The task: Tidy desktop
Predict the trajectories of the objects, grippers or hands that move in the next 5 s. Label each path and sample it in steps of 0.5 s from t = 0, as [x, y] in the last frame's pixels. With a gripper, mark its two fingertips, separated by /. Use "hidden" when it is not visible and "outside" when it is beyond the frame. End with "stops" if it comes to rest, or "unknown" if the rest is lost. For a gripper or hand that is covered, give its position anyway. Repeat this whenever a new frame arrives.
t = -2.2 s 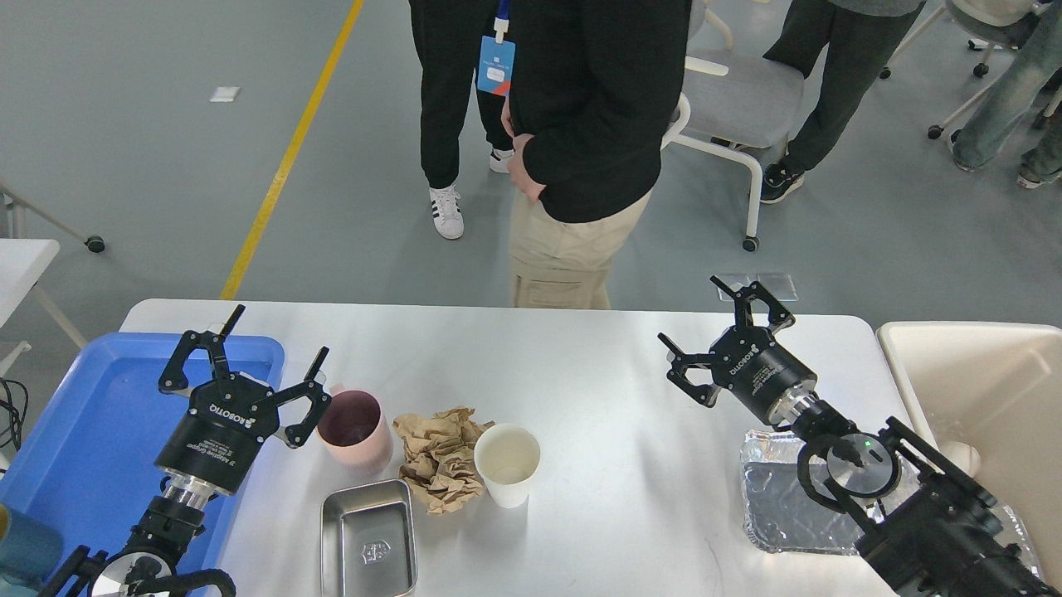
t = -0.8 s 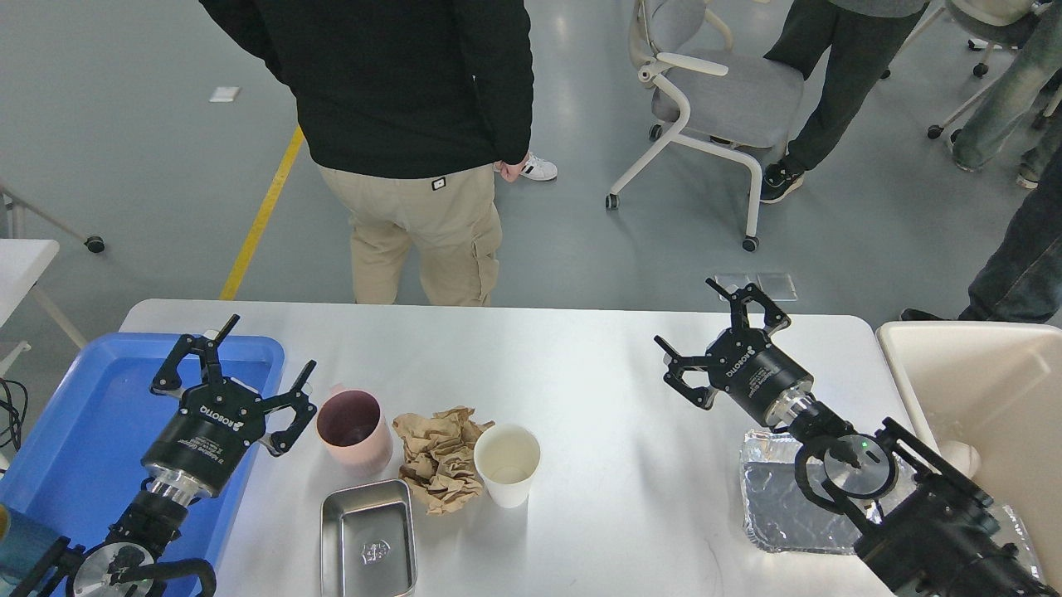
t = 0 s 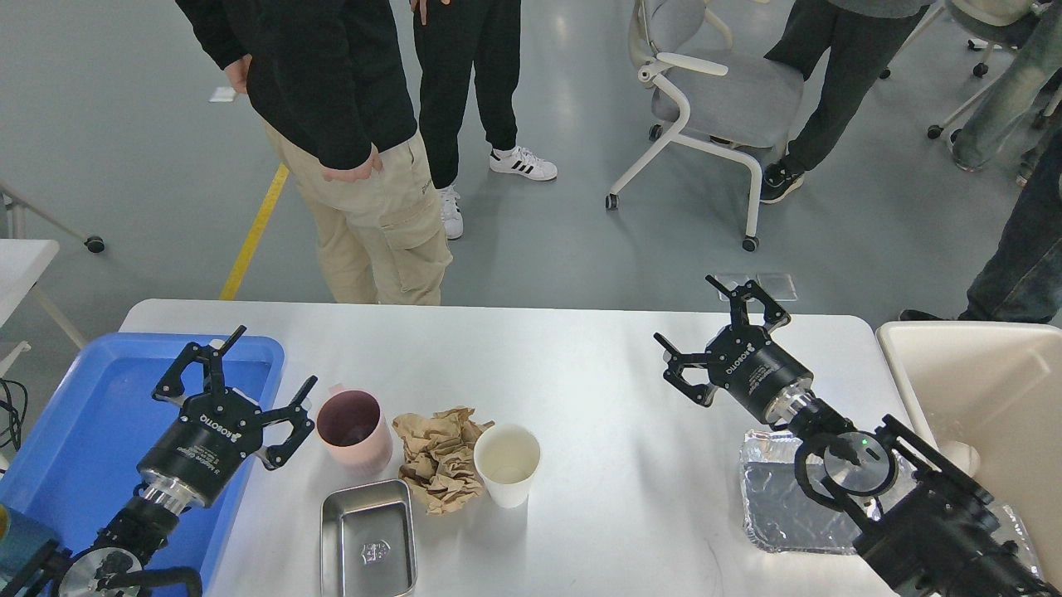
robot's left gripper: [254, 328]/[316, 374] [167, 339]/[213, 400] [11, 279]/[15, 360] outside outside outside outside [146, 321]/[83, 339] [291, 378]/[236, 363] [325, 411]/[274, 388] [340, 414]/[300, 396]
robot's right gripper: [701, 274]/[655, 327] [688, 279]/[643, 332] [686, 280]/[642, 333] [685, 284]/[641, 337] [681, 284]/[637, 338] [681, 282]/[636, 336] [673, 275]/[628, 329] [661, 279]/[617, 335] [656, 282]/[612, 338] [660, 287]/[615, 343] [661, 289]/[615, 345]

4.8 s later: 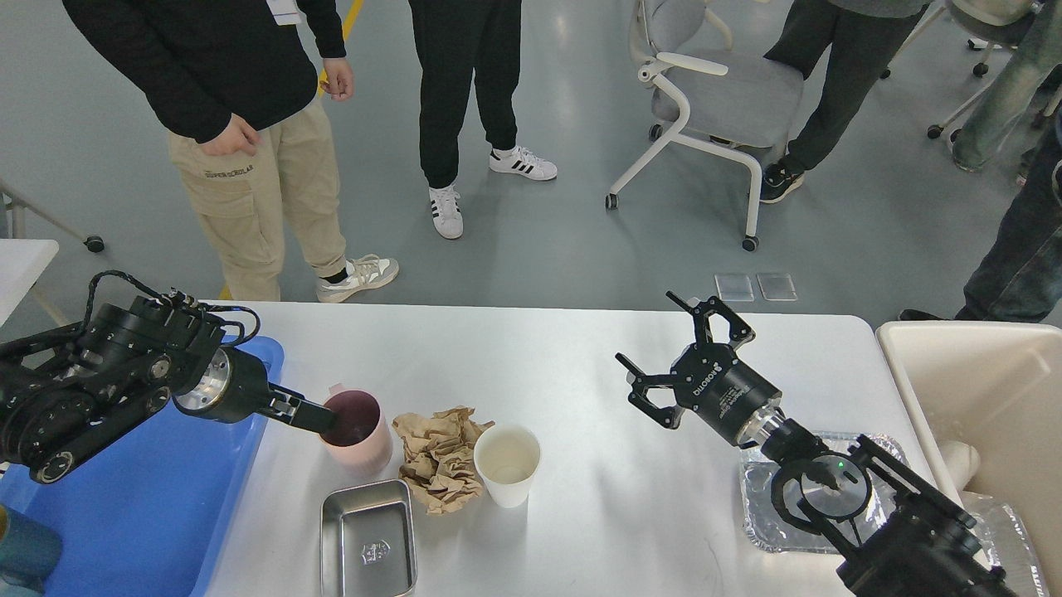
pink mug: [353, 426] [354, 426] [356, 431] [331, 424] [243, 342] [126, 406] [68, 489] [75, 514] [103, 532] [111, 540] [111, 541]
robot's left gripper: [335, 415]/[288, 394] [340, 409]/[315, 399] [338, 414]/[333, 412] [308, 407]/[307, 406] [210, 287]/[207, 287] [45, 383]/[42, 382] [28, 491]/[25, 490] [44, 496]/[41, 494] [68, 518]/[58, 514] [96, 526]/[41, 508] [104, 341]/[52, 377]

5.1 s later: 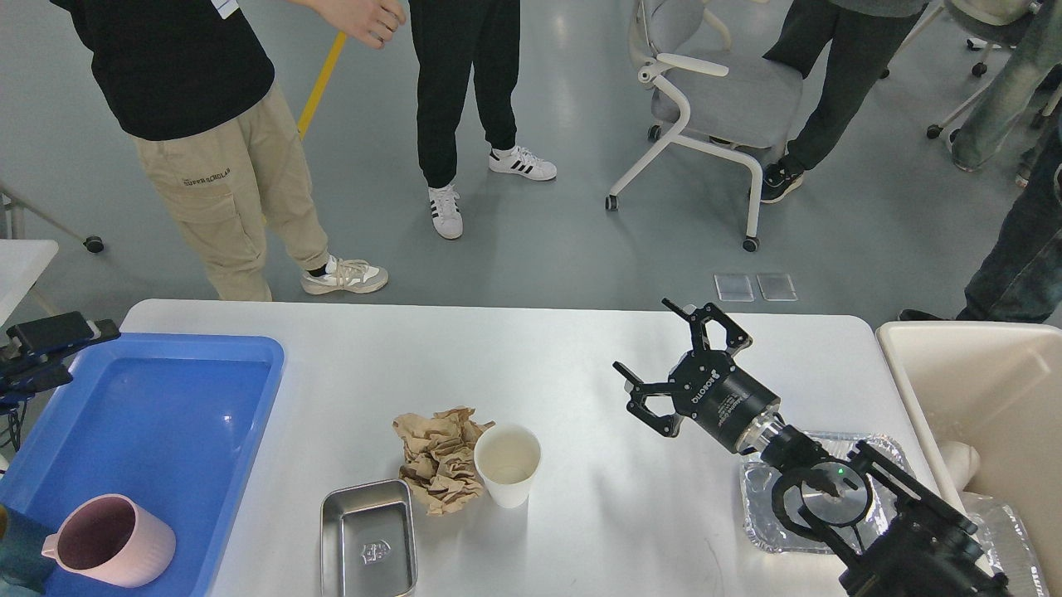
robot's left gripper: [130, 320]/[89, 364] [200, 298]/[198, 364] [103, 296]/[100, 369] [30, 291]/[31, 367] [125, 324]/[98, 380] [190, 365]/[133, 372] [254, 408]/[204, 384] [317, 463]/[291, 409] [359, 486]/[348, 432] [381, 501]/[377, 464] [369, 488]/[369, 483]

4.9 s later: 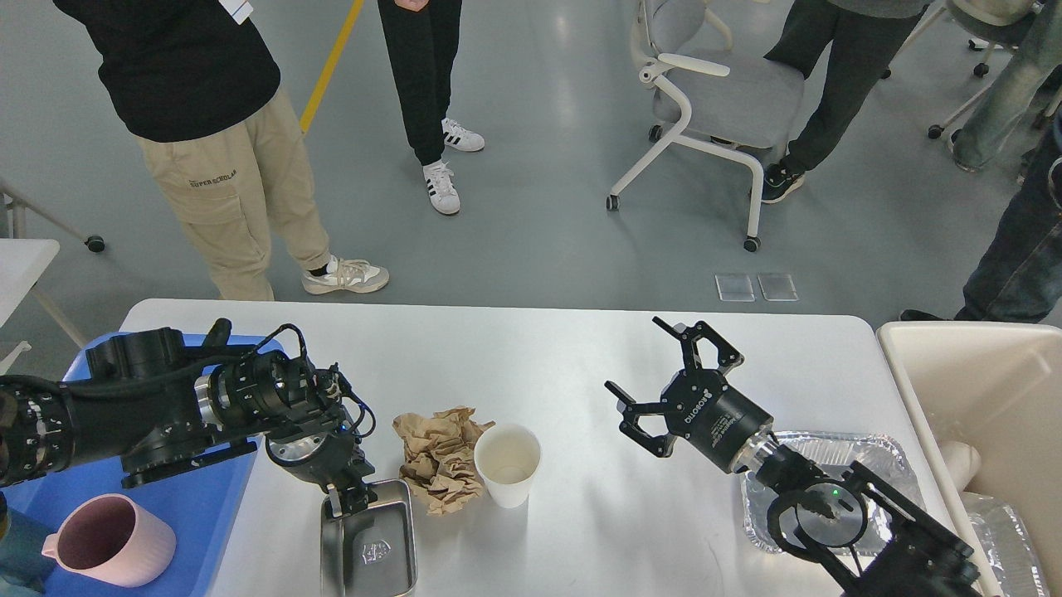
small steel tray: [368, 542] [368, 538] [381, 530] [306, 513] [208, 417] [137, 349] [104, 370] [125, 398] [146, 420] stops
robot's left gripper: [373, 488]/[372, 479] [367, 483]/[367, 483] [383, 481]/[383, 481] [291, 450]/[290, 449] [164, 388]/[162, 386] [53, 345]/[50, 345] [55, 371]/[51, 371] [81, 401]/[76, 401] [102, 397]/[56, 402] [144, 342]/[90, 360] [187, 250]/[170, 288]

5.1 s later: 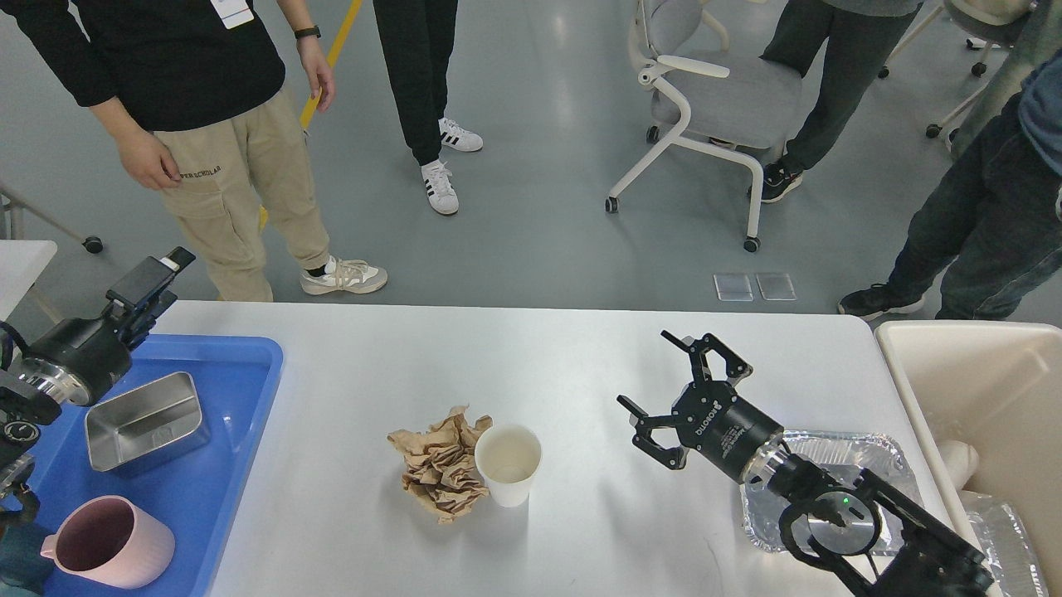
robot's left gripper: [176, 244]/[164, 285] [114, 240]/[156, 291] [143, 258]/[207, 302] [157, 269]/[219, 312] [164, 265]/[224, 310] [187, 250]/[243, 296] [219, 255]/[269, 302] [235, 254]/[282, 302] [216, 268]/[264, 315] [202, 278]/[252, 324] [189, 285]/[239, 331]
robot's right gripper: [657, 329]/[617, 388] [669, 333]/[630, 392] [712, 313]/[668, 369] [895, 244]/[827, 291] [938, 281]/[897, 352] [990, 366]/[1021, 431] outside outside [975, 398]/[1006, 448] [914, 474]/[953, 518] [919, 485]/[958, 531]

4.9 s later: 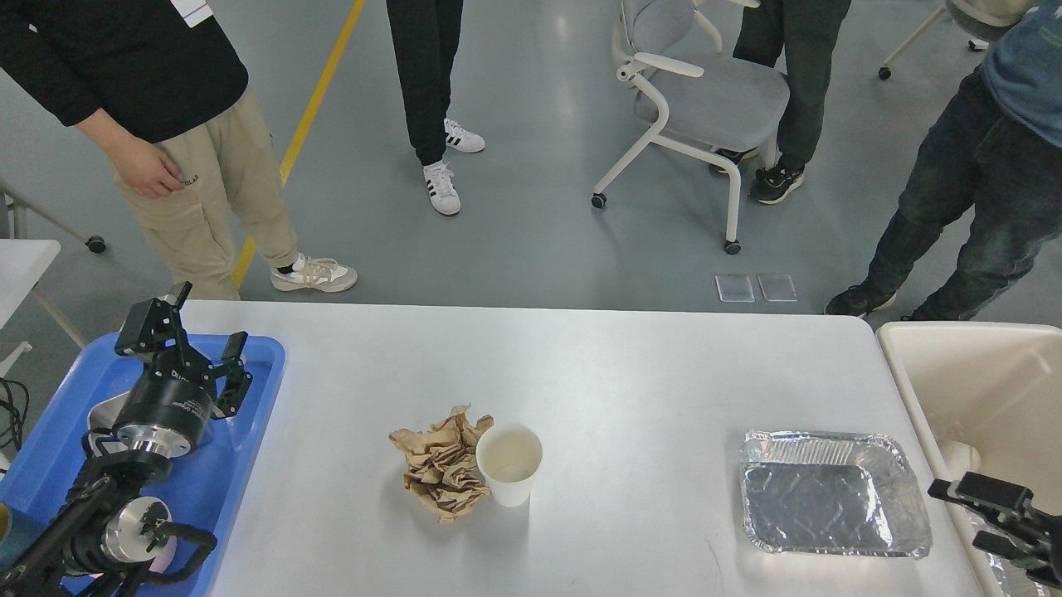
aluminium foil tray: [835, 493] [835, 493] [822, 490] [805, 484] [792, 474] [775, 510] [779, 434] [756, 395] [731, 367] [702, 347] [673, 342]
robot's left gripper: [189, 285]/[239, 330] [182, 295]/[233, 339] [180, 295]/[232, 339] [174, 294]/[227, 338] [174, 293]/[227, 337] [177, 293]/[230, 337] [185, 286]/[237, 331] [179, 279]/[228, 326] [165, 270]/[216, 318] [180, 280]/[226, 330] [156, 265]/[162, 327]
robot's right gripper: [924, 484]/[964, 530] [884, 478]/[921, 522] [853, 479]/[887, 523] [819, 500]/[854, 535] [813, 534]/[816, 535] [813, 550]/[813, 550] [817, 465]/[817, 465] [792, 420]/[792, 420] [819, 394]/[819, 394] [743, 386]/[743, 386] [721, 384]/[721, 384]

